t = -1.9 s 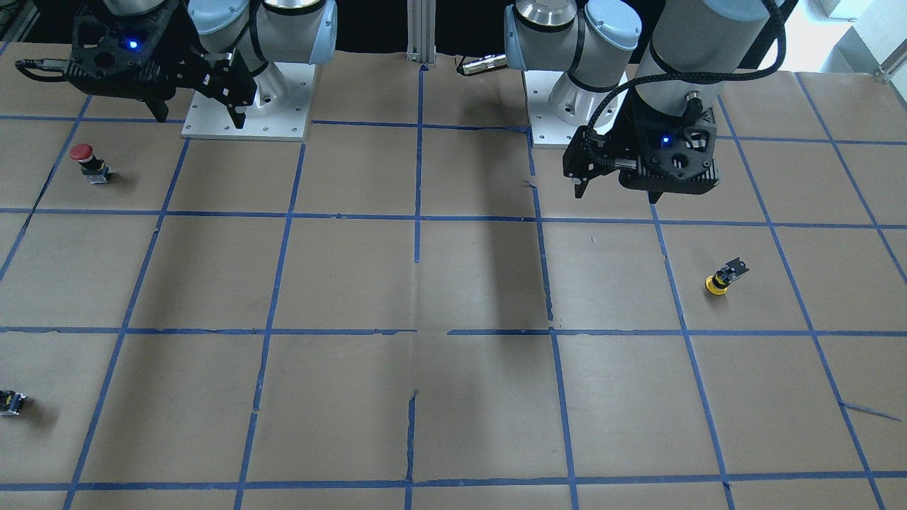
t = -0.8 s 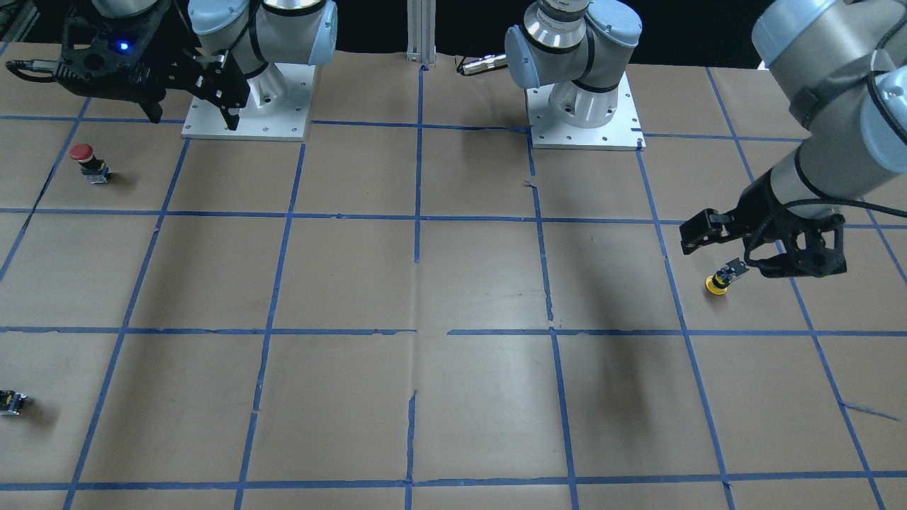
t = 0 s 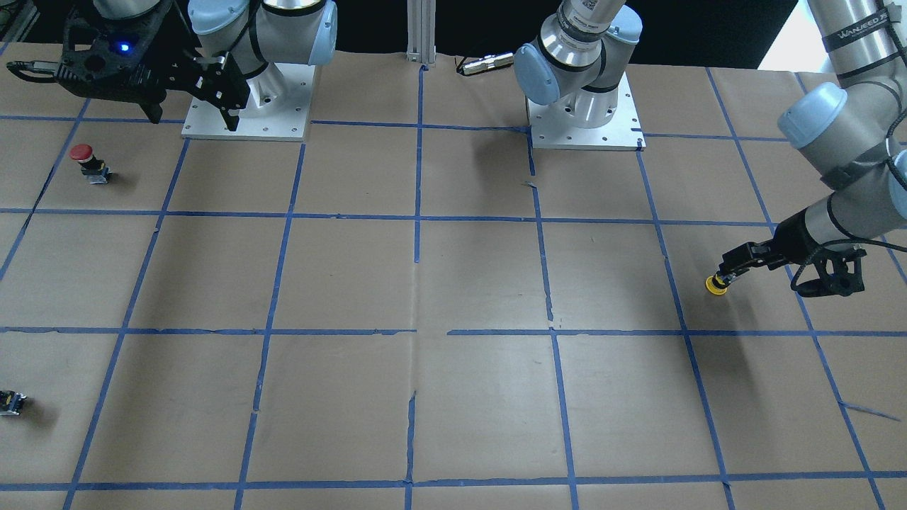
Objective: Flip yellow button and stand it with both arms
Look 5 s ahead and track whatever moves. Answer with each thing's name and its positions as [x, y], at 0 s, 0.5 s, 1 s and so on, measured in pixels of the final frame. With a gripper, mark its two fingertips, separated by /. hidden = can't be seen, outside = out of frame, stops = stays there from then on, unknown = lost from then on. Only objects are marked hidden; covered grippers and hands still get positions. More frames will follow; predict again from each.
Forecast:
yellow push button: [726, 276] [726, 276] [724, 276] [694, 273] [665, 270] [633, 265] [493, 212] [398, 171] [381, 152] [365, 133] [363, 130]
robot's left gripper: [764, 265]/[722, 270] [757, 266]/[718, 273] [744, 272]/[714, 277] [740, 274]/[722, 277] [732, 276]/[712, 276] [638, 265]/[620, 260] [481, 224]/[467, 213] [398, 168]/[388, 149] [371, 138]/[364, 112] stops
robot's right gripper: [231, 125]/[161, 118] [232, 125]/[162, 118] [231, 126]/[161, 118] [231, 125]/[161, 118] [234, 127]/[165, 120] [278, 137]/[218, 131] [326, 147]/[286, 137] [298, 154]/[286, 136] [305, 146]/[299, 124] [317, 119]/[315, 99] [324, 126]/[325, 107]

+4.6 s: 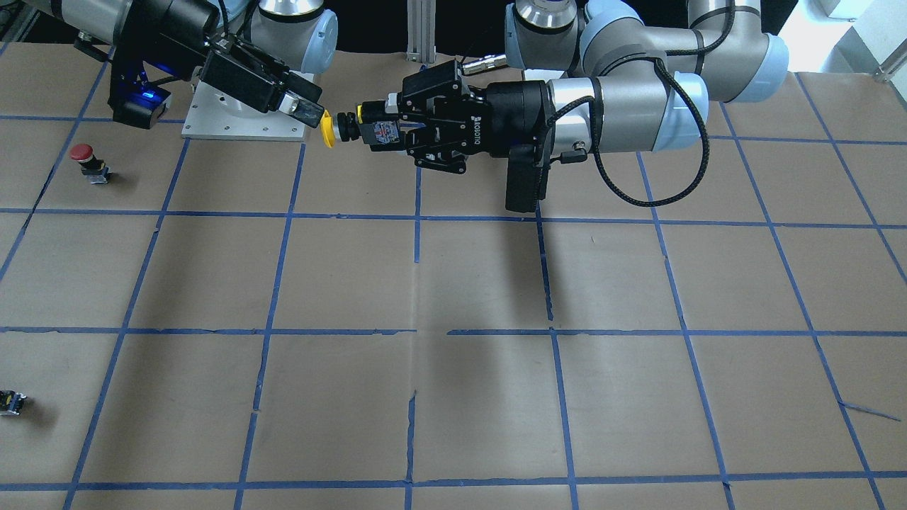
robot's right gripper: [318, 117]/[317, 98] [324, 128]/[326, 108] [329, 130]/[330, 112] [331, 128]/[335, 109] [337, 128]/[339, 112] [340, 126]/[342, 118] [340, 125]/[341, 116] [339, 125]/[340, 116] [337, 127]/[338, 117] [327, 130]/[331, 110] [330, 132]/[333, 112]

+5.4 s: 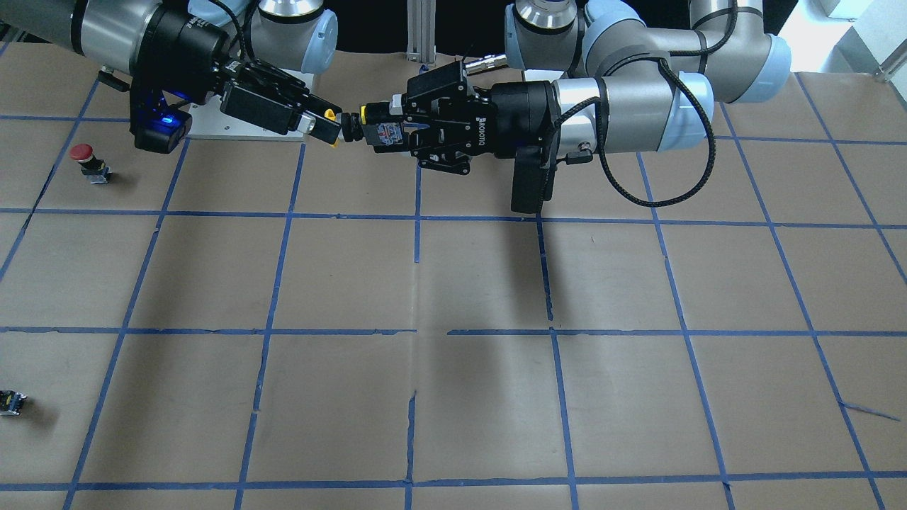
yellow push button: [366, 130] [366, 130] [363, 130] [328, 149] [283, 169] [222, 191] [161, 212] [121, 229] [83, 245] [51, 259] [48, 258]
robot's left gripper: [372, 140]/[365, 114] [373, 139]/[365, 114] [375, 142]/[366, 110] [389, 153]/[374, 95] [416, 182]/[396, 131] [456, 224]/[421, 187] [525, 260]/[476, 245] [602, 239]/[543, 238] [651, 204]/[585, 209] [683, 184]/[613, 190] [686, 182]/[616, 184]
robot's right gripper: [334, 131]/[337, 114] [340, 129]/[341, 119] [340, 129]/[341, 118] [328, 136]/[329, 126] [253, 178]/[252, 172] [211, 192]/[190, 195] [161, 207]/[136, 219] [105, 226]/[81, 242] [64, 238]/[44, 257] [52, 247]/[35, 265] [47, 244]/[33, 261]

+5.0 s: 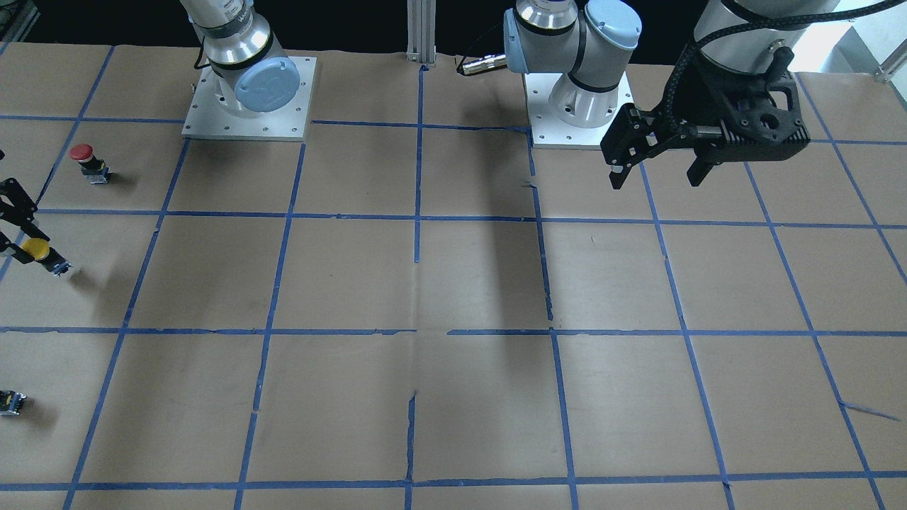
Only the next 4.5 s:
robot's right gripper: [48, 245]/[33, 261] [49, 244]/[35, 260] [55, 239]/[37, 263] [49, 222]/[14, 260] [19, 187]/outside [60, 176]/outside [140, 170]/[76, 178] [205, 148]/[142, 148] [255, 124]/[188, 122] [266, 111]/[197, 110]

